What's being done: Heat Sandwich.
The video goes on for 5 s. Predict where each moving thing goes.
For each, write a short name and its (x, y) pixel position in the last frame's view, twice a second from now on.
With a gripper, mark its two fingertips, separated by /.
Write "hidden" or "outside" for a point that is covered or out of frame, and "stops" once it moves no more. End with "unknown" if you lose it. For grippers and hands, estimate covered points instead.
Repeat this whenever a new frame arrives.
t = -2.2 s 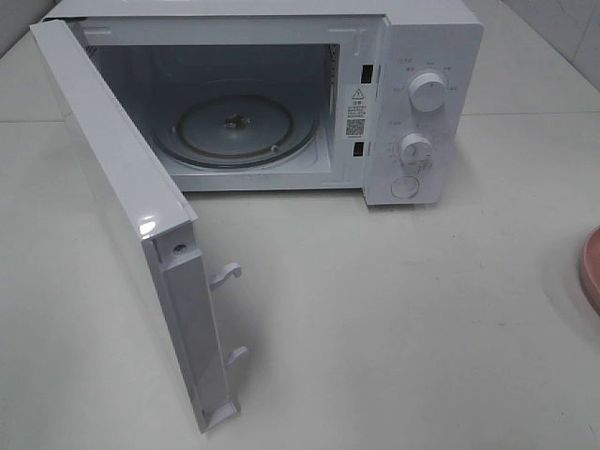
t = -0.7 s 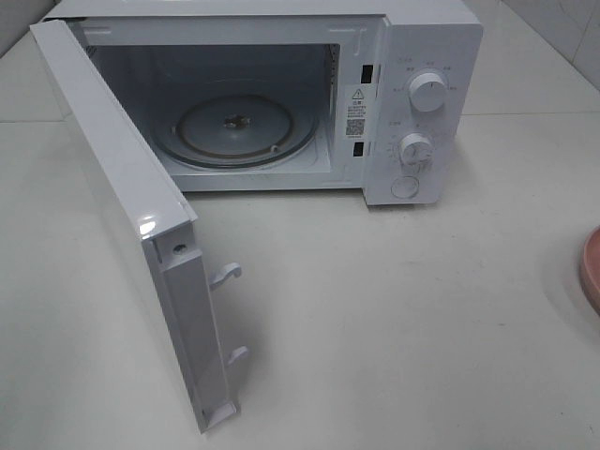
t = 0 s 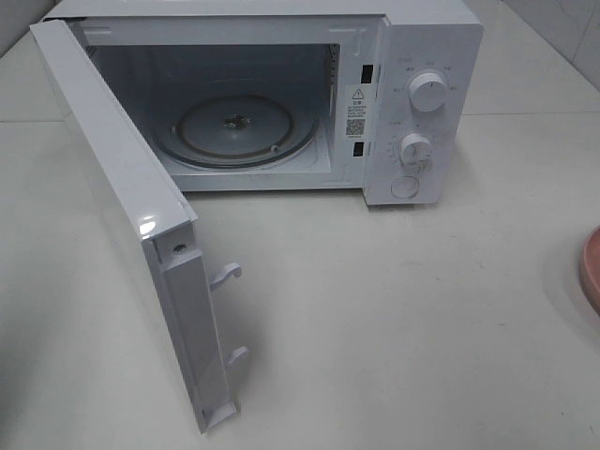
white microwave door: (131, 204) (131, 204) (131, 204) (131, 204) (193, 171) (210, 142) (219, 125) (219, 123) (219, 120) stops
black robot gripper: outside outside outside (74, 185)/(89, 241) (155, 170)/(169, 229) (231, 144)/(251, 199) (301, 120)/(328, 168) (326, 97)/(361, 134) (352, 100)/(388, 137) (367, 98)/(404, 131) (366, 95)/(404, 128)

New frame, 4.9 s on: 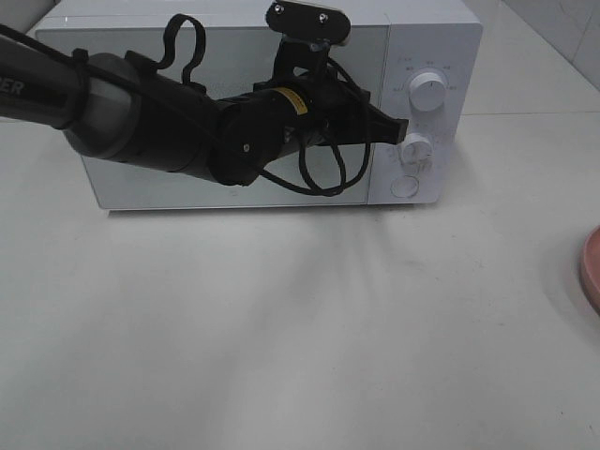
black robot gripper: (367, 98)/(405, 130) (361, 87)/(402, 118) (367, 94)/(410, 126) (387, 126)/(395, 174) (288, 145)/(291, 190) (158, 158)/(167, 195) (28, 171)/(43, 200) outside outside outside outside

